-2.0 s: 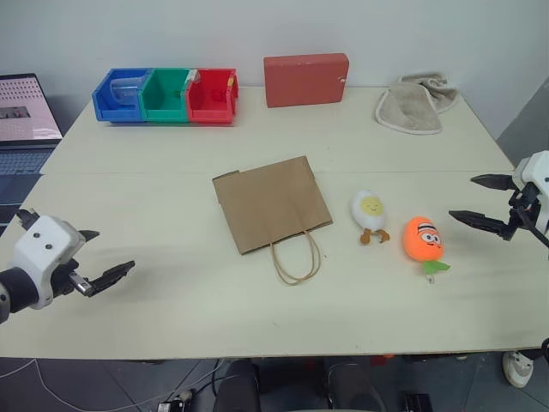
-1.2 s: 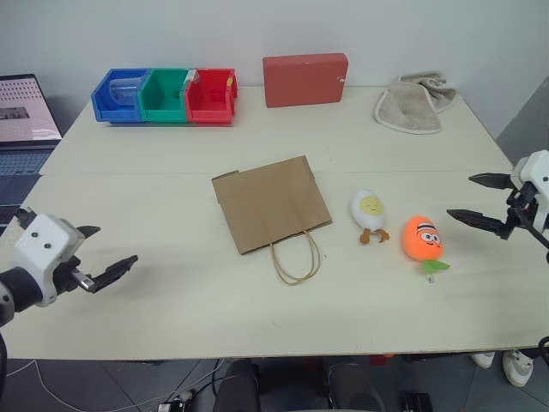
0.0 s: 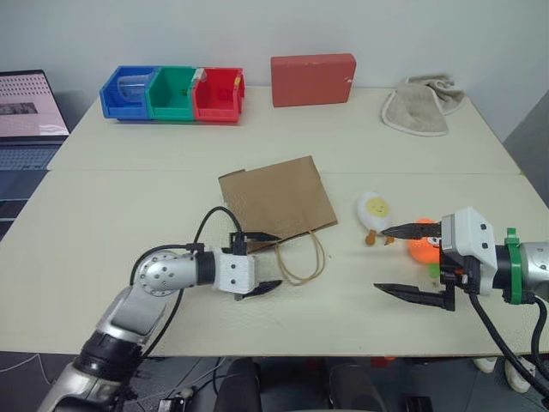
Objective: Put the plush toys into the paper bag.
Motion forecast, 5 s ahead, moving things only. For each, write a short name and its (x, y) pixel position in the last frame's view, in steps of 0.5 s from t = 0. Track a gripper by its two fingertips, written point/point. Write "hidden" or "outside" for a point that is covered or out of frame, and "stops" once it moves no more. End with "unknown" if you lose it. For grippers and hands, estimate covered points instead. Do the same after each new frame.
brown paper bag: (278, 205) (278, 205) (281, 206) (282, 202) (282, 201) (272, 188) (267, 182) (269, 187) stops
left gripper: (281, 239)/(282, 281) (296, 247)/(297, 271) (301, 255)/(302, 258) (288, 211)/(289, 215) (293, 198)/(293, 202) (268, 111)/(270, 114) (265, 93)/(267, 97) (272, 145)/(273, 148) (276, 169)/(276, 172) (274, 179)/(275, 182) (271, 176)/(272, 179)
right gripper: (381, 232)/(373, 284) (378, 239)/(372, 292) (380, 236)/(373, 288) (339, 233)/(333, 246) (297, 218)/(294, 224) (298, 217)/(294, 220) (300, 213)/(296, 216) (302, 206)/(299, 209) (333, 206)/(327, 218) (384, 214)/(371, 239) (377, 218)/(373, 223)

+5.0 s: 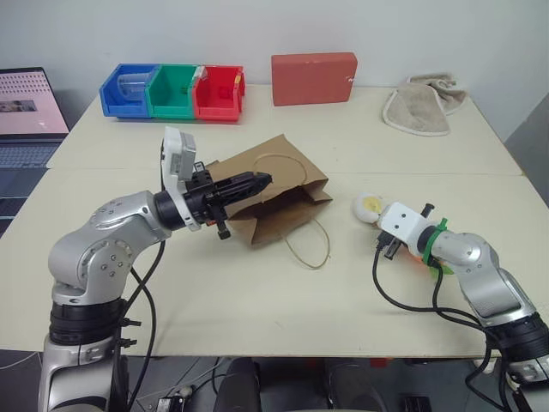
white egg plush toy: (372, 213) (311, 219) (261, 209) (264, 213) stops
orange carrot plush toy: (430, 245) (426, 245) (432, 247) (432, 247) (434, 247) (425, 240) (394, 230) (320, 201) (292, 192) (297, 192) (298, 192)
left gripper: (271, 176)/(272, 179) (263, 169)/(264, 173) (273, 169)/(274, 173) (275, 167)/(276, 170) (277, 165)/(278, 169) (278, 166)/(279, 170) (278, 164)/(279, 167) (277, 155)/(278, 158) (280, 154)/(281, 158) stops
right gripper: (377, 218)/(373, 223) (328, 219)/(326, 227) (262, 203)/(259, 209) (281, 197)/(269, 215) (390, 221)/(385, 255) (431, 231)/(425, 261) (403, 228)/(400, 240) (327, 198)/(324, 211) (305, 188)/(299, 209) (335, 191)/(323, 229) (336, 218)/(322, 242)

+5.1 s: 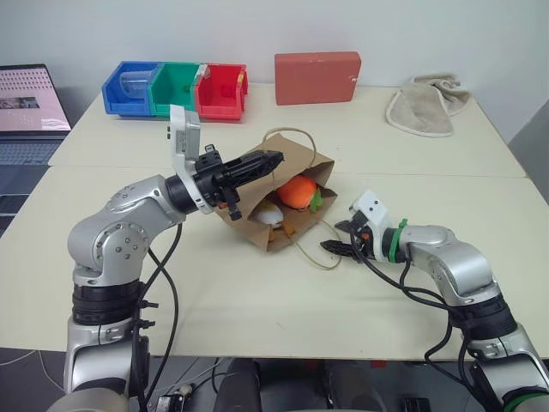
brown paper bag: (275, 192) (274, 191) (299, 194) (316, 192) (318, 189) (320, 186) (321, 184) (322, 184) (323, 184) (324, 184) (337, 202)
orange carrot plush toy: (298, 192) (295, 187) (308, 188) hidden hidden hidden (314, 179) hidden hidden hidden hidden
left gripper: (282, 154)/(283, 158) (278, 146)/(279, 149) (293, 136)/(294, 139) (308, 123)/(309, 126) (289, 138)/(296, 150) (270, 153)/(284, 173) (262, 166)/(281, 190) (271, 170)/(288, 189) (281, 175)/(294, 188) (291, 181)/(296, 184) (298, 187)/(301, 190)
right gripper: (335, 225)/(320, 244) (327, 222)/(325, 225) (342, 178)/(341, 180) (353, 144)/(352, 148) (368, 155)/(361, 170) (383, 167)/(371, 193) (388, 180)/(374, 216) (382, 186)/(369, 225) (376, 193)/(365, 235) (379, 191)/(363, 233) (423, 192)/(402, 237)

